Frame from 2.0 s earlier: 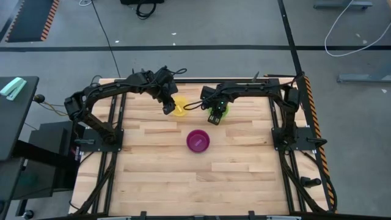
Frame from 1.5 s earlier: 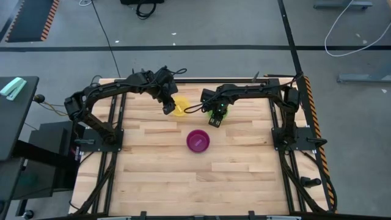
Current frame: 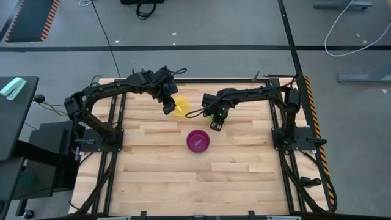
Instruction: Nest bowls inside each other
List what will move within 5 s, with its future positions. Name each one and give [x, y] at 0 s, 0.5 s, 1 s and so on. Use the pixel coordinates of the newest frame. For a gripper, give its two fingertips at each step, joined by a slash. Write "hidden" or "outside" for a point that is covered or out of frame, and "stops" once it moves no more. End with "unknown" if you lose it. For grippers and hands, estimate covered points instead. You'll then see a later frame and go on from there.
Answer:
green bowl: [218, 112] [222, 109] [219, 110] [211, 117] [204, 126] [203, 132] [203, 135] stops
robot's right gripper: [217, 123]/[219, 120] [218, 118]/[218, 117] [217, 117]/[217, 117] [206, 127]/[206, 127] [204, 141]/[204, 141] [203, 145]/[203, 145] [203, 149]/[203, 149] [204, 149]/[204, 149] [204, 147]/[204, 147] [204, 148]/[204, 145] [203, 146]/[203, 142]

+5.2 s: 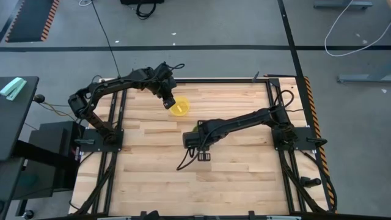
yellow bowl: [179, 106] [179, 106] [179, 106] [180, 103] [180, 102] [179, 101] [177, 100] [175, 100] [178, 104] [186, 112] [195, 123]
robot's left gripper: [173, 97]/[174, 100] [174, 102]/[175, 105] [176, 115]/[177, 118] [175, 109]/[176, 112] [178, 105]/[179, 109] [177, 104]/[178, 108] [177, 105]/[178, 108] [177, 105]/[177, 105] [178, 108]/[178, 108] [188, 119]/[188, 119] [194, 135]/[194, 135]
robot's right gripper: [200, 145]/[200, 141] [207, 130]/[207, 126] [209, 110]/[210, 105] [222, 112]/[224, 108] [222, 111]/[223, 107] [221, 111]/[223, 107] [221, 111]/[223, 107] [221, 111]/[222, 107] [221, 109]/[223, 105] [230, 109]/[231, 106] [232, 107]/[234, 104]

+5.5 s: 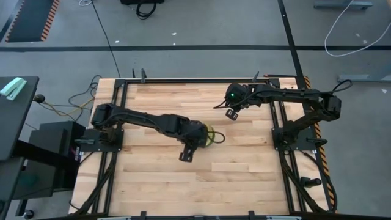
robot's left gripper: [198, 146]/[198, 146] [201, 141]/[201, 141] [200, 140]/[200, 141] [202, 138]/[201, 141] [208, 131]/[207, 133] [209, 122]/[209, 125] [215, 112]/[214, 115] [210, 112]/[210, 115] [198, 94]/[198, 97] [175, 89]/[176, 92] [158, 102]/[158, 106]
robot's right gripper: [231, 106]/[232, 104] [230, 106]/[231, 103] [229, 106]/[231, 103] [229, 106]/[231, 103] [228, 108]/[230, 105] [225, 114]/[226, 111] [235, 121]/[235, 118] [253, 140]/[250, 137] [275, 148]/[271, 145] [275, 146]/[271, 143] [276, 154]/[272, 151]

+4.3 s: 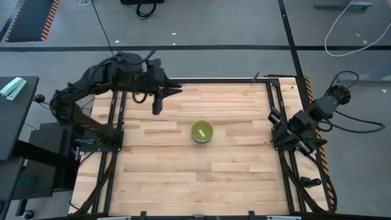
robot's left gripper: [183, 87]/[183, 91] [162, 98]/[162, 102] [156, 111]/[155, 115] [149, 113]/[148, 117] [143, 115]/[142, 118] [134, 113]/[134, 116] [128, 113]/[128, 117] [128, 115]/[127, 119] [134, 117]/[134, 121] [136, 119]/[135, 122] [141, 122]/[141, 125]
robot's right gripper: [274, 146]/[271, 143] [275, 150]/[271, 147] [276, 158]/[272, 155] [288, 161]/[284, 158] [289, 164]/[285, 161] [295, 158]/[291, 155] [300, 153]/[296, 150] [308, 144]/[304, 141] [320, 136]/[316, 133] [311, 143]/[307, 140] [309, 143]/[305, 141]

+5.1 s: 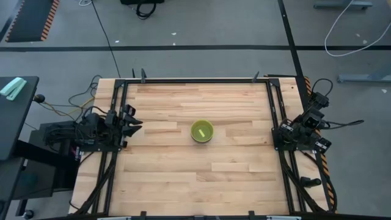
robot's left gripper: [143, 123]/[142, 126] [146, 124]/[145, 128] [152, 129]/[151, 132] [153, 129]/[153, 132] [153, 125]/[153, 127] [152, 117]/[153, 120] [153, 115]/[153, 118] [153, 113]/[154, 116] [152, 111]/[153, 113] stops
robot's right gripper: [308, 144]/[304, 142] [298, 153]/[294, 151] [275, 165]/[272, 163] [263, 164]/[260, 161] [251, 148]/[250, 145] [242, 121]/[243, 119] [242, 120]/[242, 117] [243, 112]/[244, 110] stops

